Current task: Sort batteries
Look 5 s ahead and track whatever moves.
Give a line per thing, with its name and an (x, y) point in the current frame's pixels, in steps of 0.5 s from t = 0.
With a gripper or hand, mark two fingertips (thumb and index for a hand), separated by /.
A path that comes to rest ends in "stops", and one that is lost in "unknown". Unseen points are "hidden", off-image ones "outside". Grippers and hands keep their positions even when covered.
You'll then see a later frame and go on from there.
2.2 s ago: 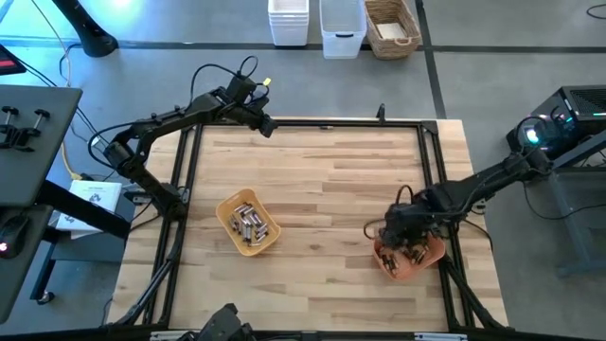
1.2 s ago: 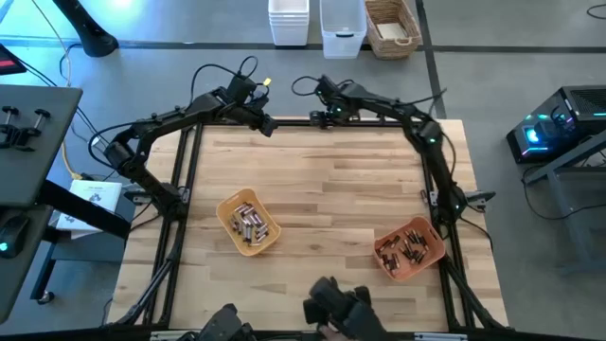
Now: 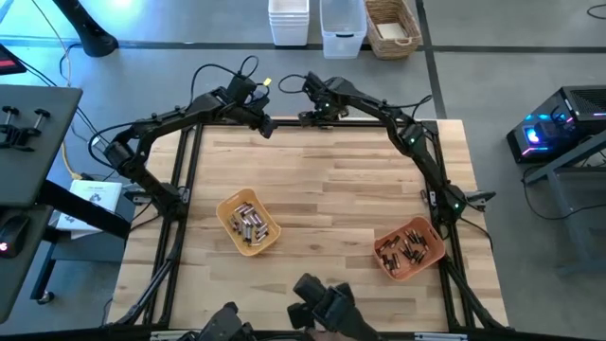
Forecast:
black and copper battery: (326, 127) (326, 127) (337, 127) (352, 127) (356, 128) (356, 128) (356, 128) (357, 128) (392, 132) (399, 135) (397, 135)
hand on the right: (308, 331)/(319, 323) (312, 323)/(326, 317) (329, 321)/(343, 315) (348, 323)/(362, 316) (352, 321)/(366, 314) (349, 319)/(363, 313) (346, 318)/(361, 311) (351, 316)/(365, 311) (377, 328)/(390, 321) (397, 331)/(409, 325) (398, 325)/(411, 318)
robot's right gripper: (313, 126)/(323, 123) (306, 134)/(316, 133) (320, 128)/(330, 126) (353, 132)/(362, 126) (348, 127)/(359, 124) (344, 137)/(354, 133) (337, 139)/(347, 136) (337, 130)/(348, 127) (378, 126)/(388, 119) (391, 136)/(403, 135) (393, 131)/(403, 136)

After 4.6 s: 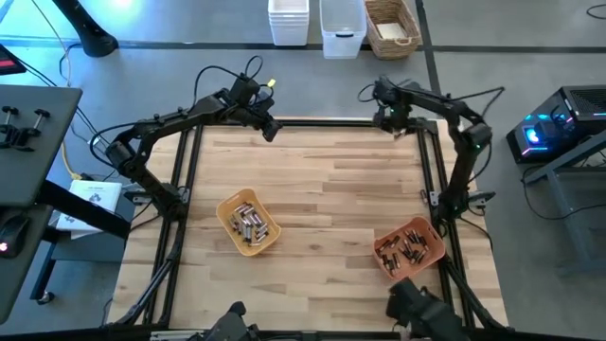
black and copper battery: (399, 135) (397, 135) (393, 137) (389, 139) (379, 138) (369, 134) (371, 134) (371, 134) (371, 136) hidden hidden
hand on the right: (401, 331)/(413, 326) (398, 323)/(410, 316) (398, 329)/(410, 323) (398, 336)/(409, 330) (392, 338)/(403, 332) (377, 330)/(389, 325) (368, 321)/(381, 318) (364, 326)/(375, 321) (371, 336)/(382, 331) outside outside
robot's left gripper: (282, 127)/(282, 127) (282, 128)/(282, 128) (283, 131)/(283, 131) stops
robot's right gripper: (392, 135)/(404, 136) (392, 133)/(402, 138) (395, 135)/(402, 139) (396, 138)/(396, 138) (383, 140)/(383, 140) (371, 127)/(372, 128) (366, 128)/(375, 130) (366, 137)/(374, 138) (368, 142)/(369, 142) (362, 161)/(363, 160) (401, 251)/(402, 251)

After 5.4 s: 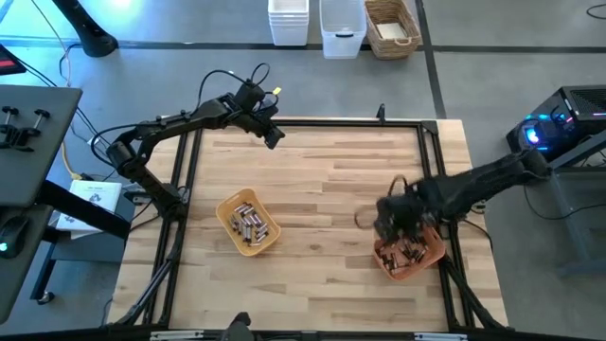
black and copper battery: hidden (423, 196) (421, 200) (418, 205) (414, 209) (415, 213) (415, 203) (409, 192) (401, 180) stops
robot's right gripper: (390, 244)/(403, 242) (404, 192)/(417, 193) (415, 193)/(427, 191) (413, 201)/(425, 198) (406, 204)/(417, 200) (412, 221)/(421, 215) (414, 218)/(415, 218) (394, 198)/(394, 198) (389, 180)/(398, 181) (401, 169)/(408, 175) (404, 176)/(409, 183)

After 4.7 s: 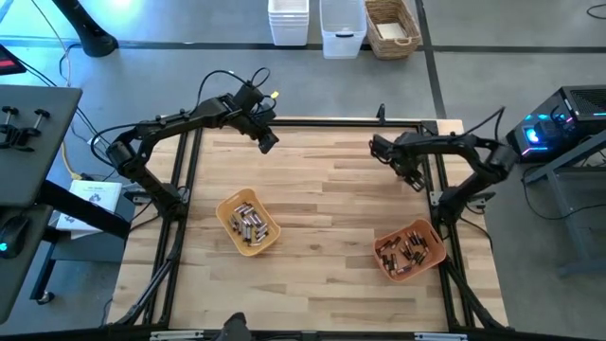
black and copper battery: (401, 178) (401, 178) hidden hidden hidden hidden hidden (408, 248) (408, 248) (408, 248) hidden
robot's left gripper: (278, 141)/(278, 141) (277, 142)/(277, 142) (280, 133)/(280, 133) (290, 142)/(290, 142) (301, 155)/(301, 155) (276, 165)/(276, 165) (249, 181)/(249, 181) (246, 186)/(246, 186) stops
robot's right gripper: (403, 172)/(410, 178) (404, 177)/(408, 181) (388, 164)/(389, 164) (385, 239)/(386, 238) (403, 257)/(406, 256) (389, 256)/(396, 248) (360, 232)/(366, 228) (366, 225)/(367, 225) (372, 198)/(372, 198) (371, 206)/(371, 206) (391, 247)/(391, 247)

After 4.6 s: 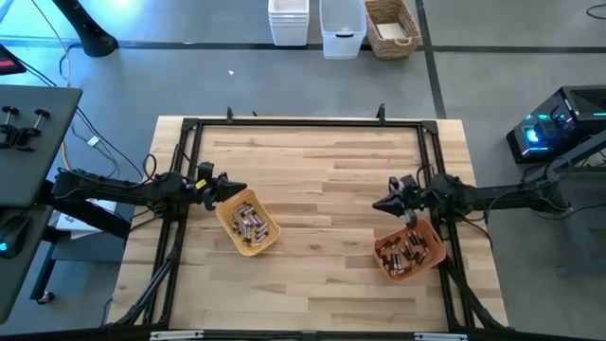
terracotta plastic basket: (410, 250) (408, 246) (405, 242) (401, 240) (395, 240) (363, 238) (338, 227) (324, 221) stops
black and copper battery: (403, 270) (403, 266) (402, 261) (398, 258) (391, 257) (361, 253) (336, 247) (321, 242) stops
black and copper battery: (408, 248) hidden hidden hidden hidden hidden hidden (325, 222) stops
robot's right gripper: (372, 206)/(372, 206) (393, 251)/(393, 251) (379, 242)/(379, 242) (367, 241)/(367, 241) (390, 230)/(390, 230) (351, 219)/(351, 219) (308, 207)/(308, 207) (348, 204)/(348, 204) (362, 203)/(362, 203) (363, 207)/(363, 207) (374, 204)/(373, 204)

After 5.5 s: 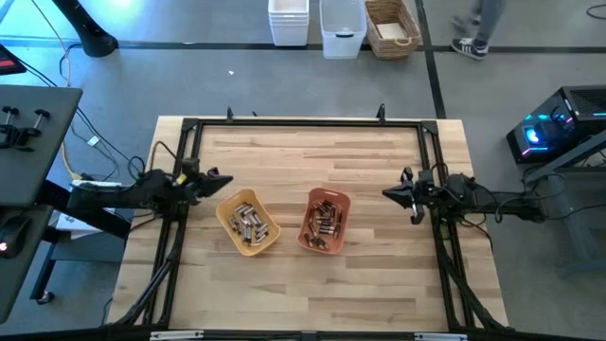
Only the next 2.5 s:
robot's left gripper: (235, 180)/(235, 180) (226, 174)/(226, 174) (237, 192)/(237, 192) stops

